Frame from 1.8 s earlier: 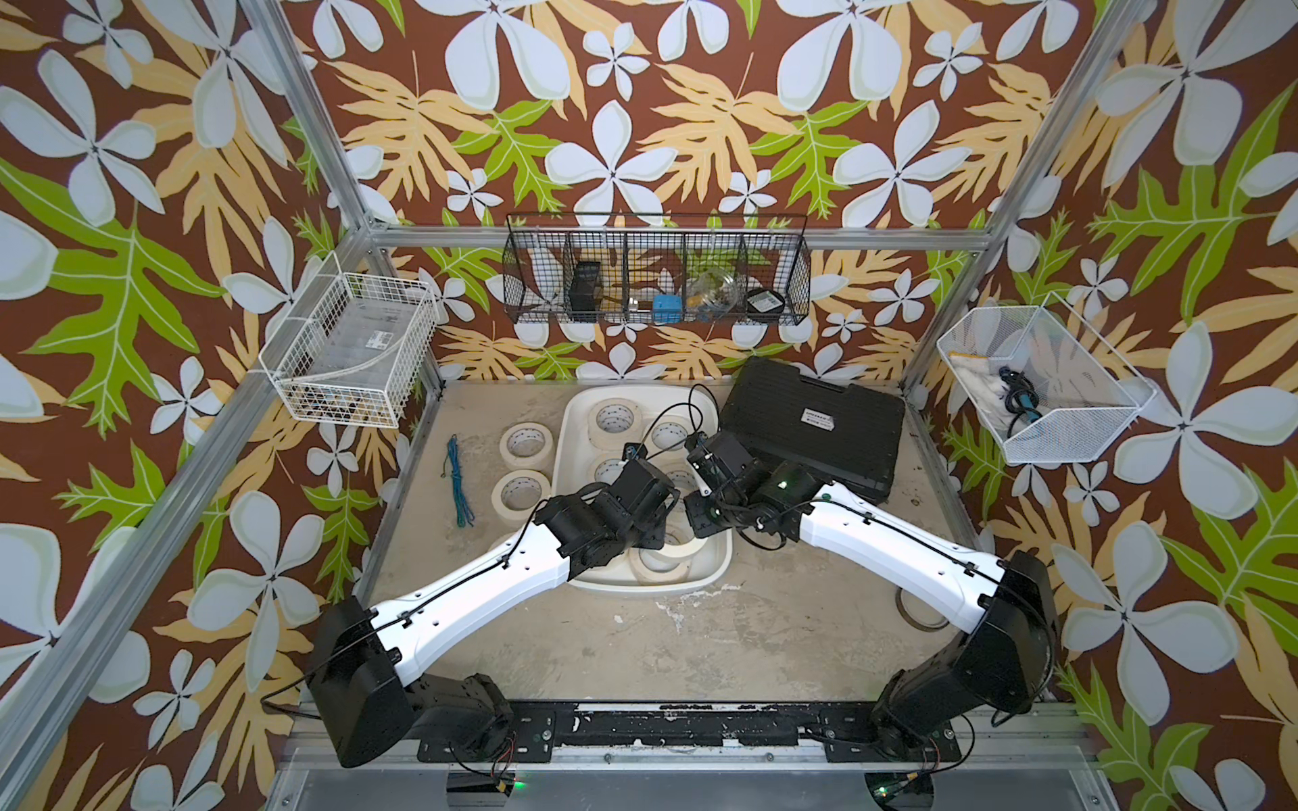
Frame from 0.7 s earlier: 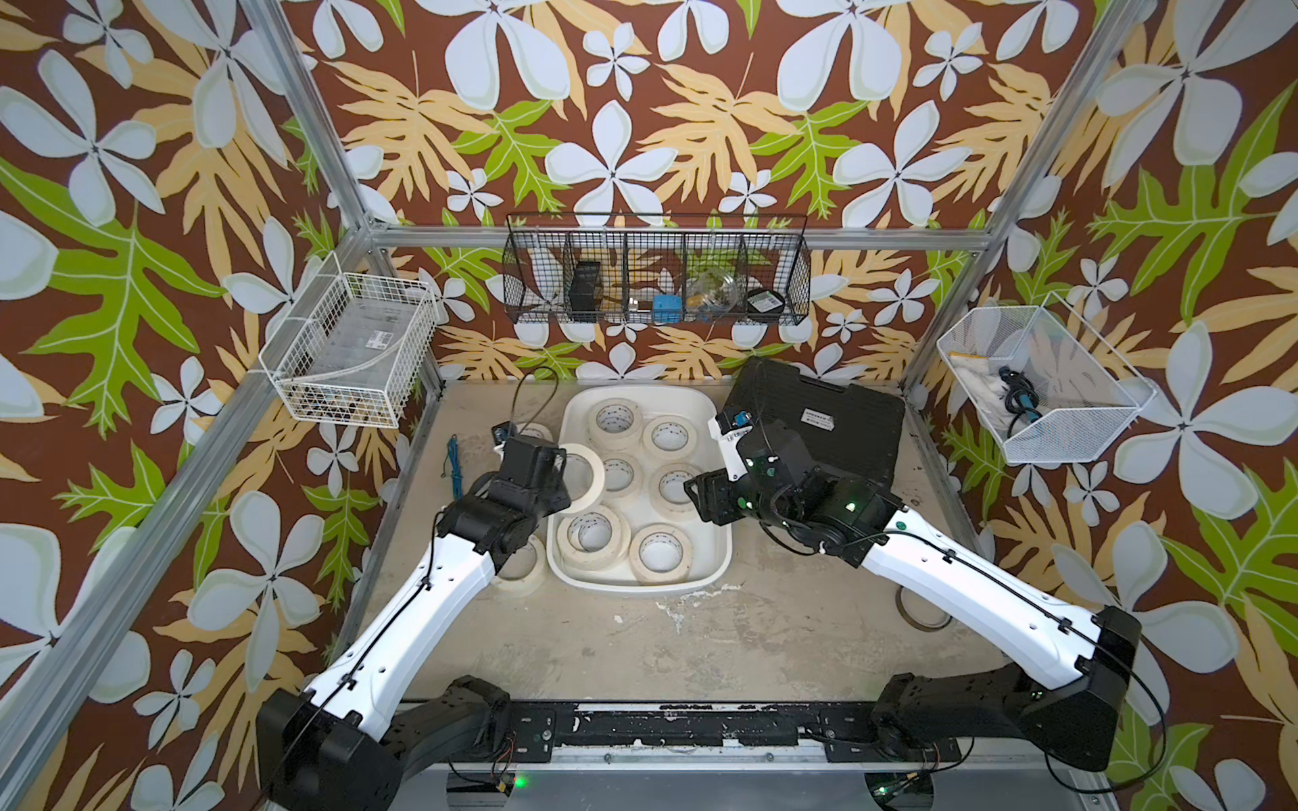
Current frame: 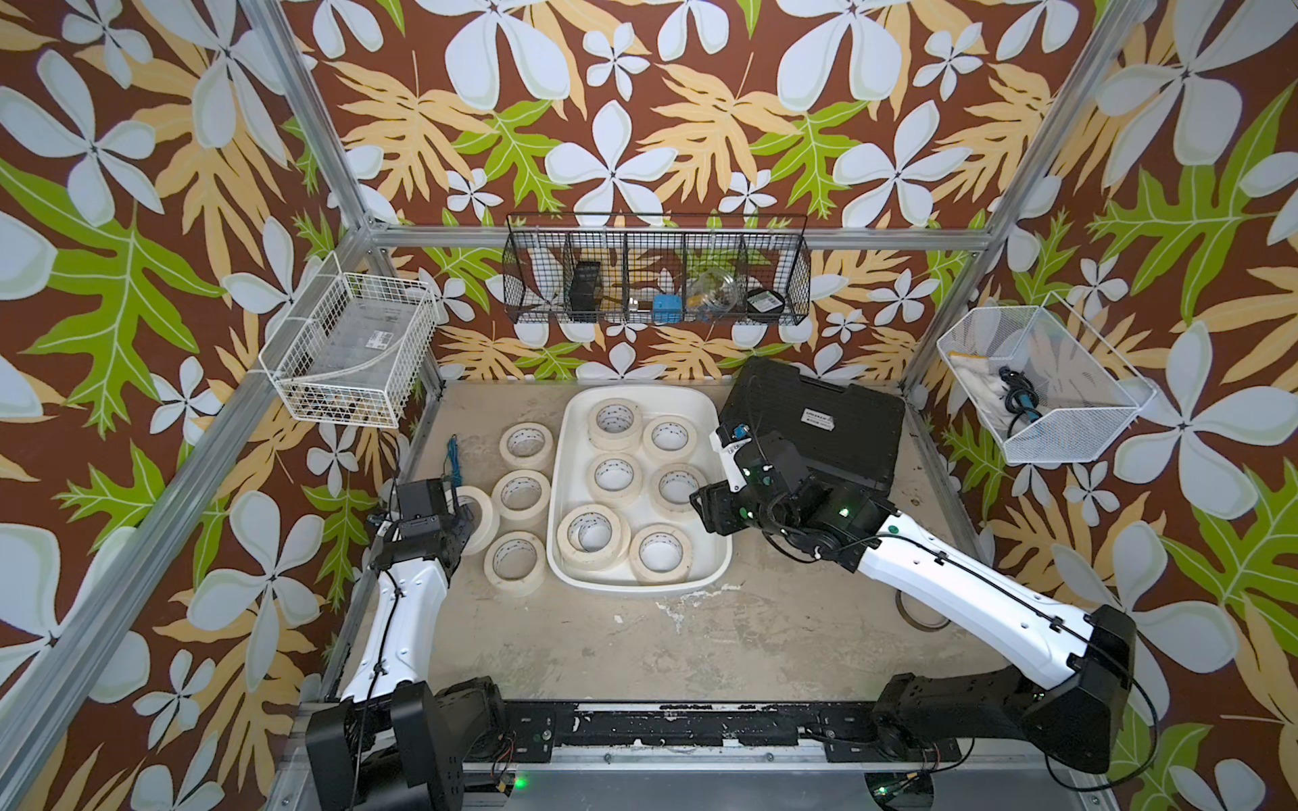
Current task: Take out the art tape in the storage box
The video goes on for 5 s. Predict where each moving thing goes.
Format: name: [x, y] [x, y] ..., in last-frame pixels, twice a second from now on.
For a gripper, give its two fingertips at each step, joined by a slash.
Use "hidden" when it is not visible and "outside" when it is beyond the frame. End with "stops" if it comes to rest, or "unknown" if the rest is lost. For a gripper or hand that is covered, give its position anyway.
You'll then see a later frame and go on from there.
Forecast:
cream masking tape roll: [467, 521] [448, 560] [445, 562] [442, 564] [440, 564] [440, 564] [440, 564] hidden hidden hidden hidden
left gripper: [464, 513]/[458, 525] [444, 547]/[442, 562] [441, 547]/[443, 563] [438, 547]/[444, 564] [428, 533]/[440, 554] [466, 503]/[481, 526] [512, 486]/[524, 512] [548, 490]/[552, 520] [553, 497]/[553, 528] stops
right gripper: [692, 497]/[706, 529] [694, 499]/[708, 531] [698, 500]/[712, 532] [702, 501]/[716, 533] [702, 499]/[716, 531] [688, 492]/[701, 524] [665, 489]/[676, 518] [628, 499]/[638, 526] [609, 515]/[619, 539] stops

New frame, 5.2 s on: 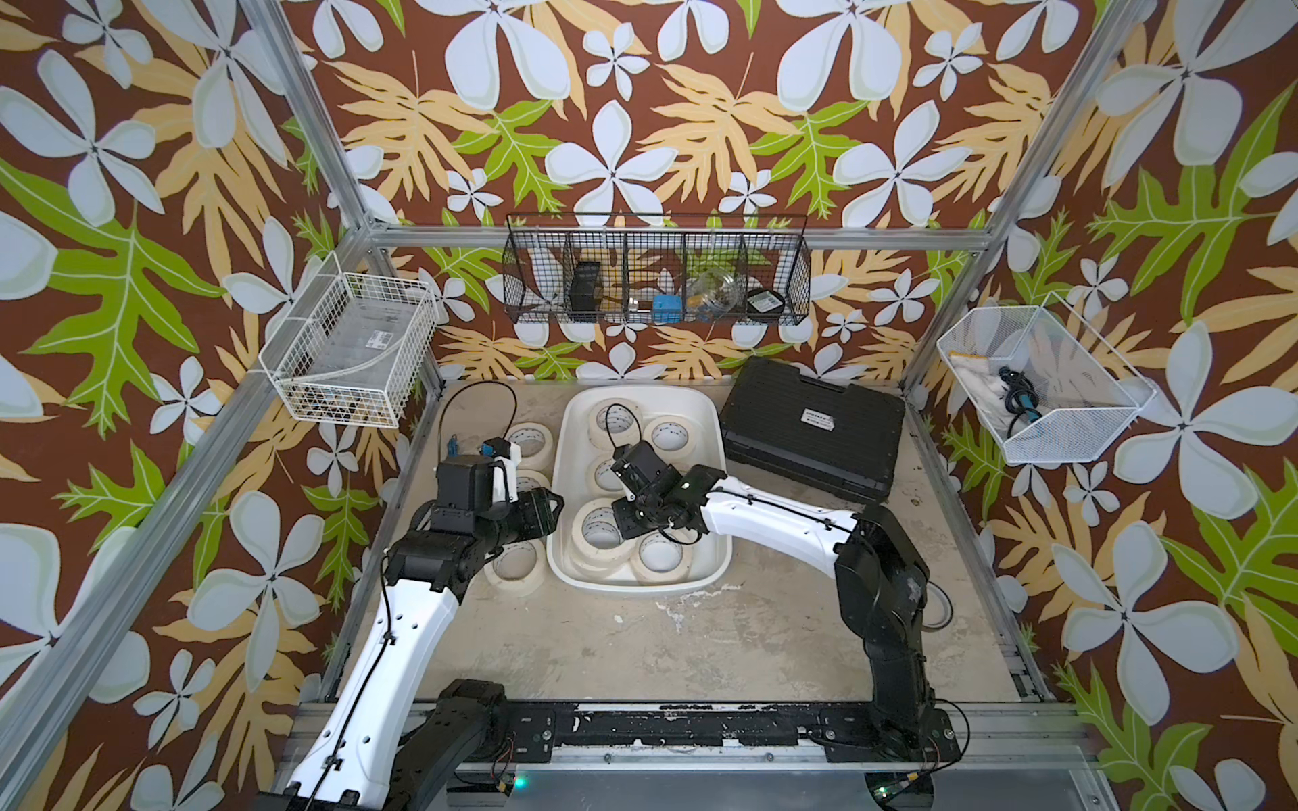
cream masking tape roll: [604, 529] [647, 515] [673, 509] [681, 513] [659, 511] [636, 510] [623, 509] hidden [527, 626] stops
left gripper: [560, 493]/[558, 523] [594, 485]/[588, 517] [645, 489]/[639, 521] [669, 497]/[665, 527] [657, 498]/[650, 523] [644, 500]/[636, 519] [617, 522]/[605, 539] [573, 575]/[558, 591] [562, 611]/[546, 627] [572, 611]/[554, 630] [574, 606]/[555, 627]
right gripper: [617, 521]/[627, 537] [657, 509]/[667, 527] [688, 507]/[698, 527] stops

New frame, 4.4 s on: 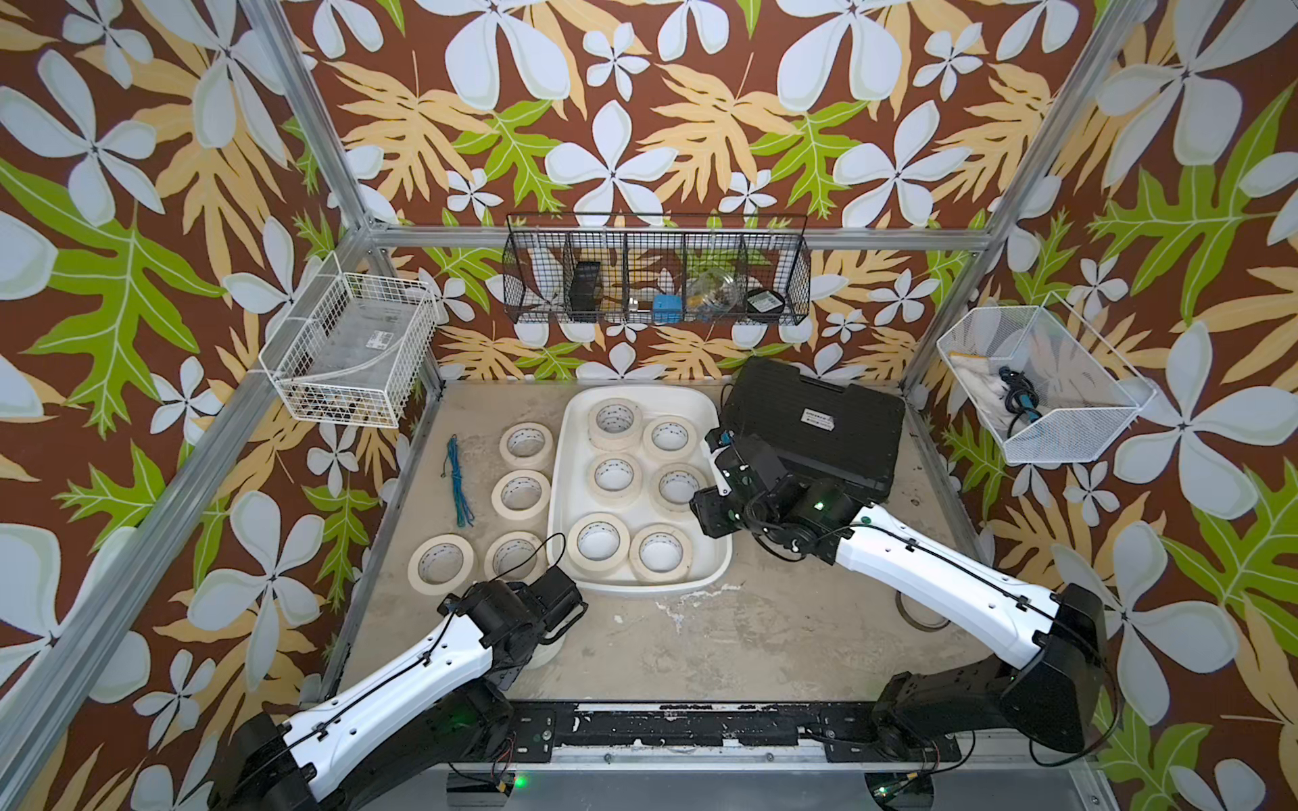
cream masking tape roll: [614, 420] [614, 420] [614, 420] [614, 420] [614, 420] [614, 420] [614, 420] [614, 420] [614, 420] [622, 423] [641, 418]
left gripper: [572, 612]/[554, 631] [574, 607]/[555, 628] [576, 601]/[556, 625] [578, 596]/[558, 622] [610, 527]/[598, 558] [593, 533]/[592, 564] [582, 537]/[590, 568] [584, 541]/[590, 572] [584, 543]/[590, 574] [585, 541]/[592, 571] [592, 527]/[598, 560]
right gripper: [689, 503]/[706, 533] [690, 503]/[706, 533] [691, 503]/[706, 533] [692, 503]/[706, 533] [679, 470]/[689, 499] [648, 435]/[652, 461] [625, 420]/[627, 442] [625, 422]/[631, 438] [625, 424]/[633, 438] [635, 424]/[643, 439] [657, 416]/[663, 432]

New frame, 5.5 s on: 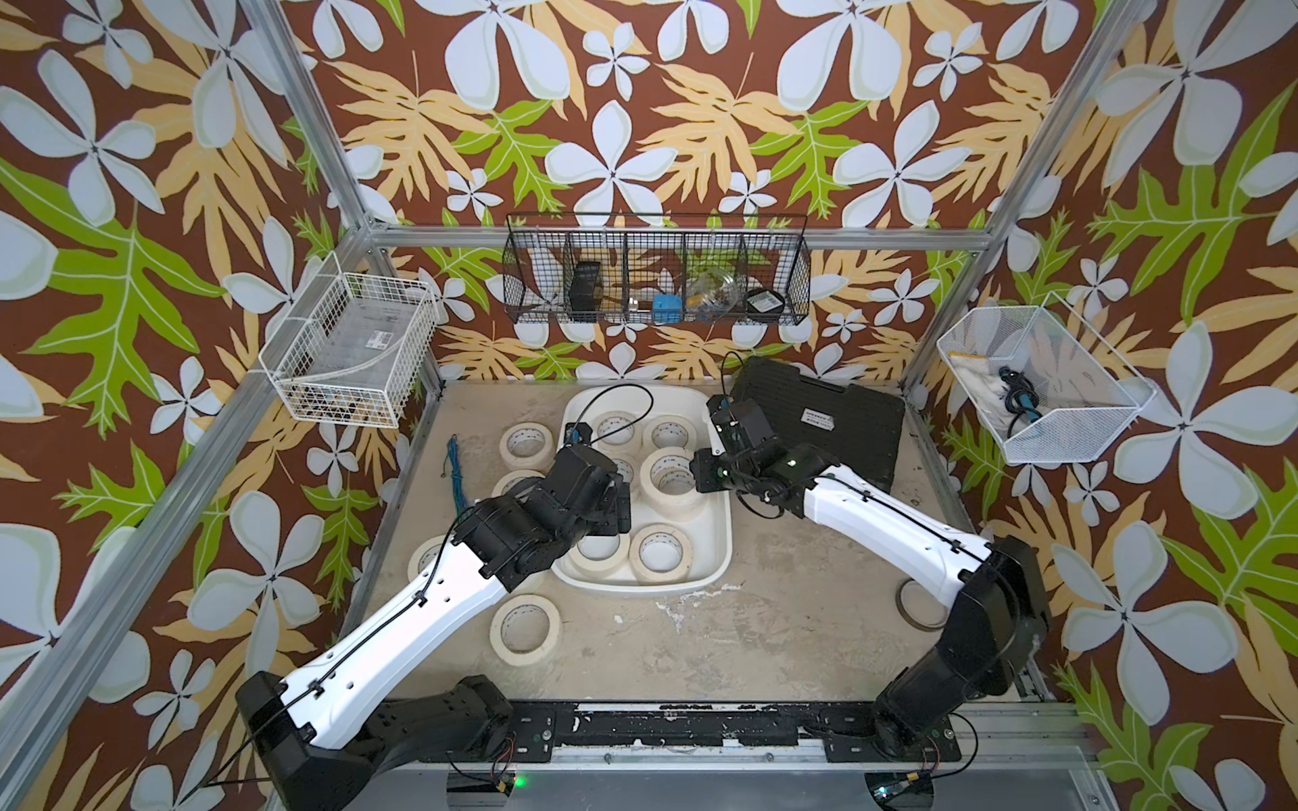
cream masking tape roll: [671, 476] [684, 529] [687, 537] [688, 541] [669, 574] [654, 607] [639, 641] [616, 636] [604, 633] stops
left gripper: [627, 493]/[625, 527] [663, 501]/[657, 535] [675, 514]/[668, 544] [677, 527]/[669, 547] [657, 562]/[651, 580] [655, 594]/[645, 610] [653, 626]/[639, 641] [641, 632]/[626, 645] [637, 633]/[621, 647] [637, 630]/[621, 650] [639, 615]/[623, 642]
right gripper: [692, 470]/[700, 489] [704, 521]/[716, 543] [704, 526]/[719, 551] [702, 523]/[720, 558] [720, 513]/[736, 547] stops

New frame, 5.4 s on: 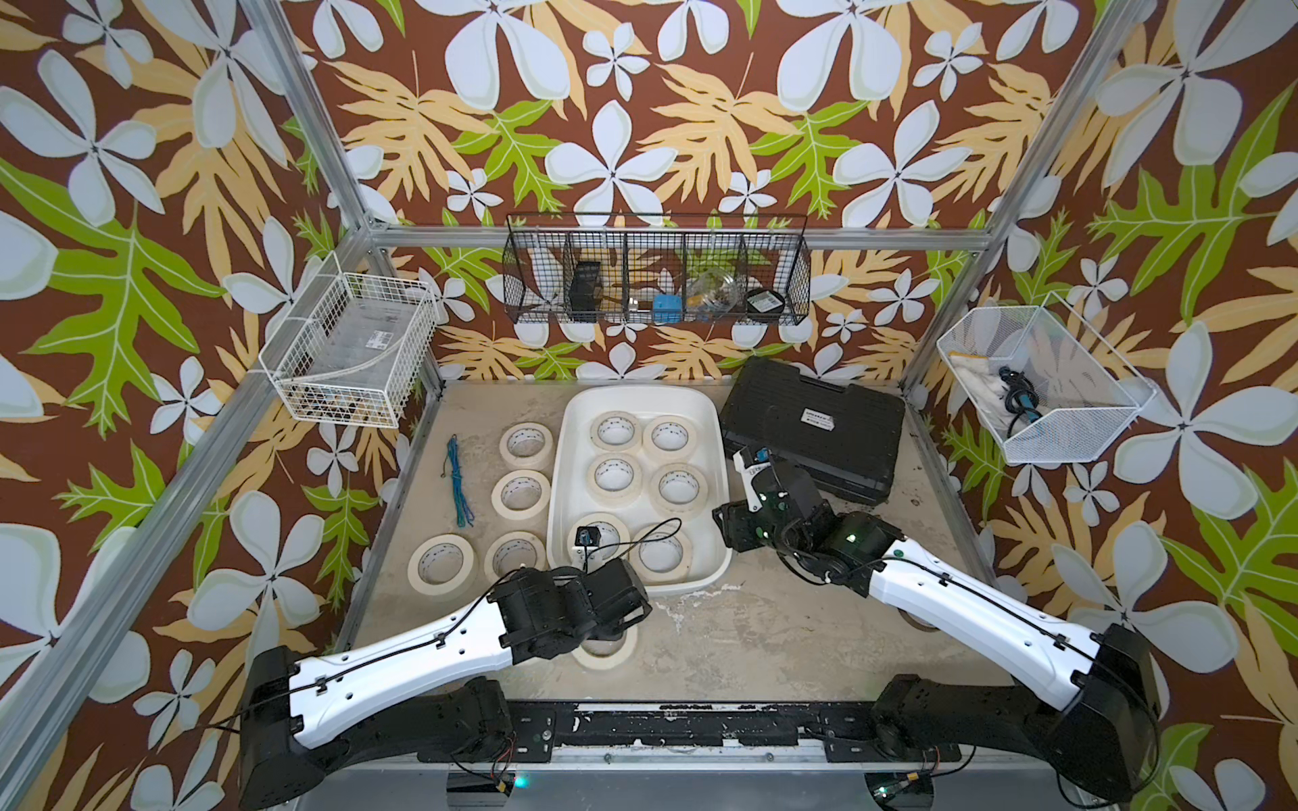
cream masking tape roll: [614, 476] [614, 476] [614, 476] [614, 476] [614, 476] [626, 471] [656, 466] [683, 479] [692, 487] [699, 495] [707, 539]
left gripper: [641, 598]/[627, 626] [650, 550]/[638, 581] [640, 528]/[634, 562] [631, 528]/[629, 562] [631, 529]/[629, 564] [633, 522]/[632, 556] [642, 496]/[641, 530] [667, 470]/[662, 504] [688, 472]/[682, 500] [692, 484]/[685, 504] [707, 527]/[698, 544]
right gripper: [712, 513]/[728, 547] [684, 487]/[696, 518] [647, 465]/[653, 493] [623, 461]/[628, 485] [620, 466]/[625, 485] [634, 464]/[640, 480] [670, 459]/[677, 478] [700, 473]/[709, 495] [709, 480]/[719, 505] [729, 463]/[741, 496] [757, 460]/[766, 494]

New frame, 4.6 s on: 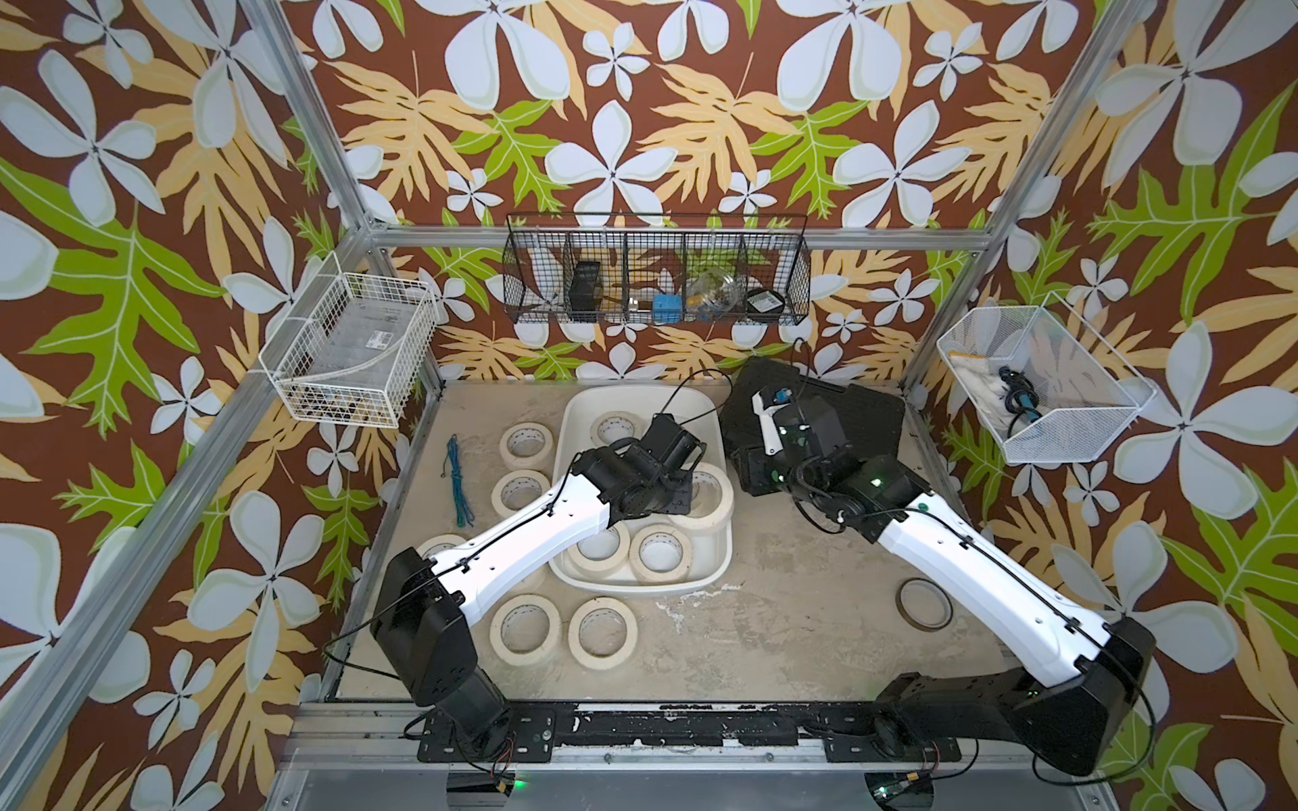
cream masking tape roll: [700, 497] [708, 550] [717, 602] [722, 644] [710, 640] [698, 637] stops
left gripper: [692, 487]/[685, 505] [710, 537]/[701, 553] [729, 587]/[716, 602] [743, 627]/[726, 642] [734, 632]/[718, 646] [726, 637]/[710, 651] [739, 624]/[721, 644] [737, 597]/[721, 621] [678, 508]/[674, 534] [629, 438]/[635, 462] [618, 438]/[629, 449]
right gripper: [734, 458]/[746, 493] [762, 460]/[771, 494] [791, 463]/[796, 496] [813, 465]/[815, 497] [809, 467]/[812, 499] [805, 468]/[809, 501] [803, 466]/[807, 499] [798, 466]/[803, 498] [780, 475]/[791, 506] [766, 482]/[780, 512] [763, 476]/[777, 507]

